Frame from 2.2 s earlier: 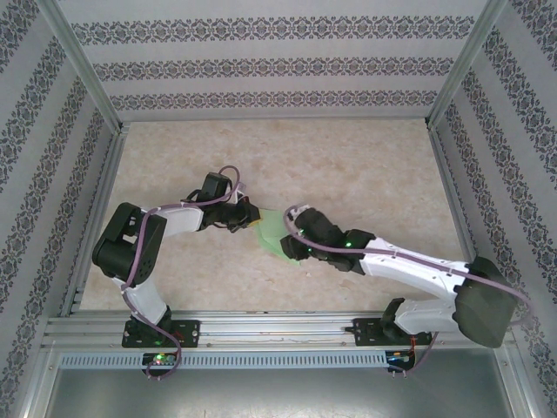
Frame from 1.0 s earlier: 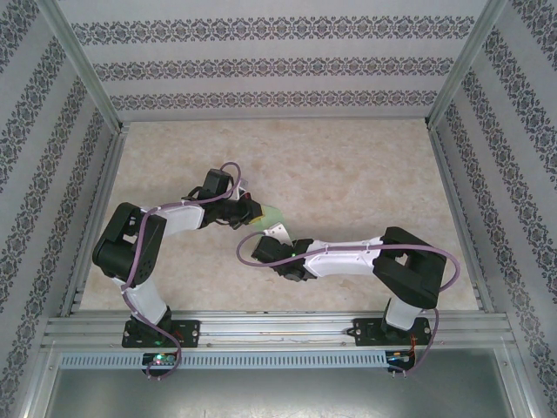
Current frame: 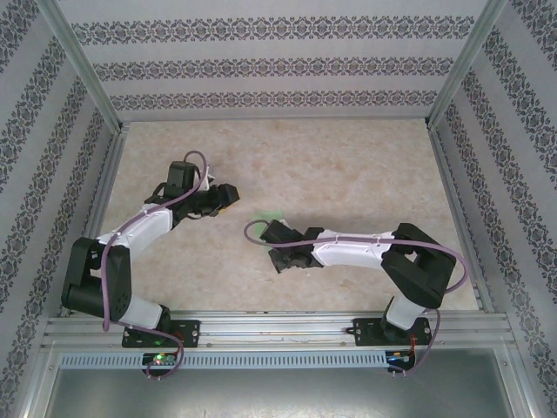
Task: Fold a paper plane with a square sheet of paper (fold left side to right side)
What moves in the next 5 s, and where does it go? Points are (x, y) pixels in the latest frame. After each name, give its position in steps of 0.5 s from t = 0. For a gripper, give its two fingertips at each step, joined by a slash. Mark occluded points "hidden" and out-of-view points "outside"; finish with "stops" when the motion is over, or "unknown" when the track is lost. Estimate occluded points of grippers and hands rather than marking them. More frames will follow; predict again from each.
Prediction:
robot's left gripper: (233, 203)/(241, 198) (235, 226)/(242, 221) (250, 240)/(257, 236) (260, 246)/(268, 241) (263, 241)/(271, 237) stops
robot's right gripper: (283, 255)/(283, 255) (276, 259)/(277, 259) (277, 257)/(277, 257) (273, 258)/(273, 258) (273, 257)/(273, 257) (274, 256)/(274, 256) (275, 253)/(280, 253) (275, 244)/(281, 245) stops

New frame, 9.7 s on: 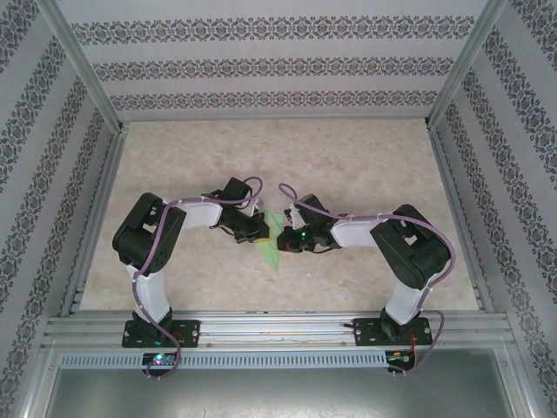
robot's right gripper: (278, 248)/(278, 248) (279, 246)/(282, 246) (285, 246)/(286, 246) (271, 263)/(271, 263) (271, 263)/(271, 263) (272, 264)/(273, 264) (273, 266)/(273, 266) (271, 268)/(272, 268) (278, 279)/(279, 279) (280, 253)/(280, 253) (272, 253)/(273, 253)

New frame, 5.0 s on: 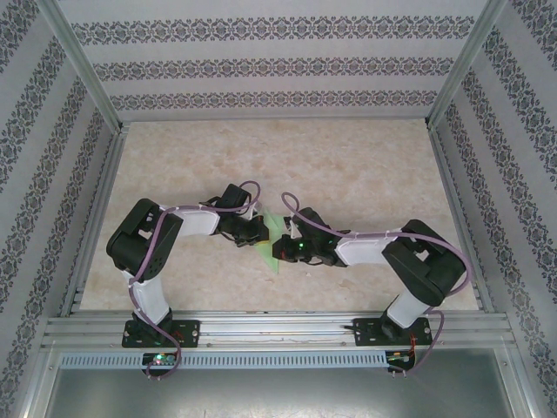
robot's left gripper: (269, 241)/(269, 241) (269, 241)/(269, 241) (266, 233)/(268, 232) (271, 242)/(271, 242) (275, 243)/(275, 243) (274, 242)/(274, 242) (271, 233)/(271, 233) (264, 223)/(264, 223) (260, 212)/(260, 212) (249, 196)/(249, 196) (267, 221)/(267, 221)

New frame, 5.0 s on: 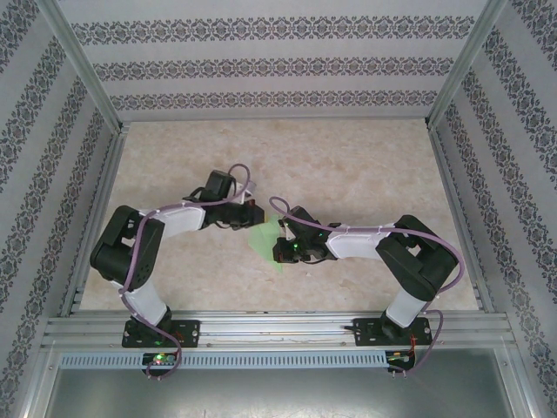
robot's left gripper: (267, 220)/(267, 220) (272, 232)/(272, 232) stops
robot's right gripper: (276, 257)/(276, 257) (276, 257)/(276, 257) (276, 251)/(276, 251) (272, 260)/(272, 260) (272, 262)/(273, 262) (274, 263)/(274, 264) (274, 265)/(275, 266) (279, 276)/(280, 276) (272, 253)/(272, 253) (267, 253)/(268, 253) (271, 260)/(272, 260)

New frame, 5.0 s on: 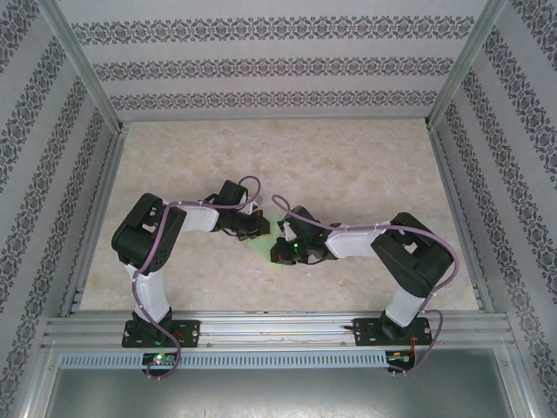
green paper sheet: (268, 239) (268, 239) (267, 239) (273, 223) (279, 207) (282, 194) (271, 195) (263, 195) (266, 192) (269, 189) (271, 187)
robot's left gripper: (270, 233)/(270, 233) (270, 233)/(270, 233) (268, 227)/(272, 225) (246, 209)/(254, 207) (234, 208)/(247, 204) (251, 183)/(256, 181) (259, 183)/(261, 182) (262, 184)/(262, 184) (260, 182)/(260, 182) (263, 181)/(263, 181) (267, 183)/(267, 183)
robot's right gripper: (272, 260)/(272, 260) (279, 270)/(280, 270) (287, 256)/(295, 257) (272, 238)/(282, 238) (274, 238)/(275, 238) (284, 203)/(284, 203) (277, 203)/(277, 203) (272, 204)/(273, 203) (274, 202)/(277, 199) (286, 214)/(297, 207) (270, 208)/(276, 204)

